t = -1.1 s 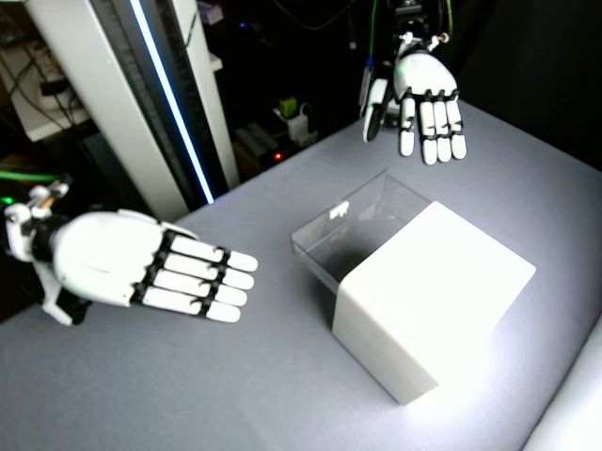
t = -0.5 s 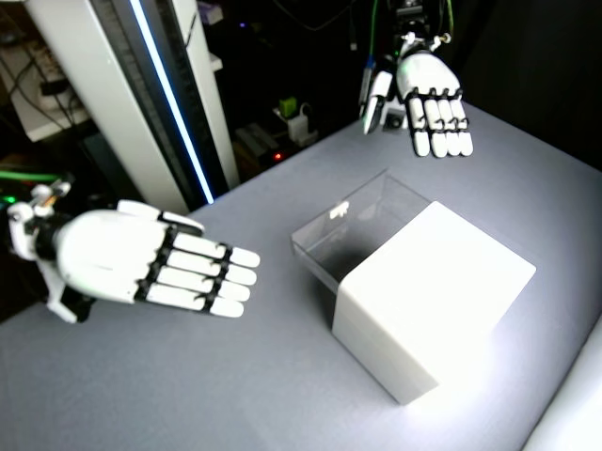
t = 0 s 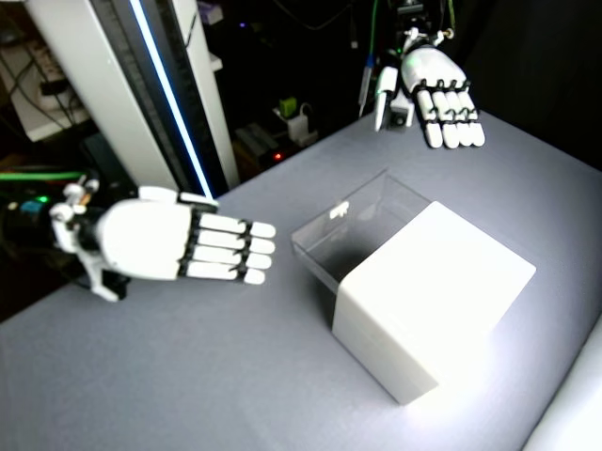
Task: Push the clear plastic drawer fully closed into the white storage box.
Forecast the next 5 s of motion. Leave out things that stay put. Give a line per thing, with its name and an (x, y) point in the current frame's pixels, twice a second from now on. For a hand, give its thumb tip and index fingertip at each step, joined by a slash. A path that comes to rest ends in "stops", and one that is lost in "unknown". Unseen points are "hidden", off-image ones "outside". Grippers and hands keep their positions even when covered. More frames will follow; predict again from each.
clear plastic drawer: (382, 250) (382, 250) (382, 250) (385, 252) (399, 262) (415, 277) (422, 284) (428, 288) stops
left white robot hand: (217, 204)/(275, 231) (251, 184)/(309, 201) (279, 178)/(339, 188) (282, 178)/(343, 188) (287, 183)/(353, 191) (295, 200)/(364, 210) (304, 205)/(370, 219) (298, 208)/(360, 224) (233, 210)/(289, 224) (189, 236)/(221, 256) (157, 221)/(166, 247)
right white robot hand: (377, 130)/(435, 147) (393, 126)/(445, 137) (405, 121)/(454, 130) (412, 117)/(459, 124) (414, 117)/(461, 123) (416, 117)/(460, 124) (416, 117)/(461, 124) (416, 117)/(462, 123) (416, 114)/(465, 115) (409, 108)/(472, 101) (403, 109)/(473, 92)

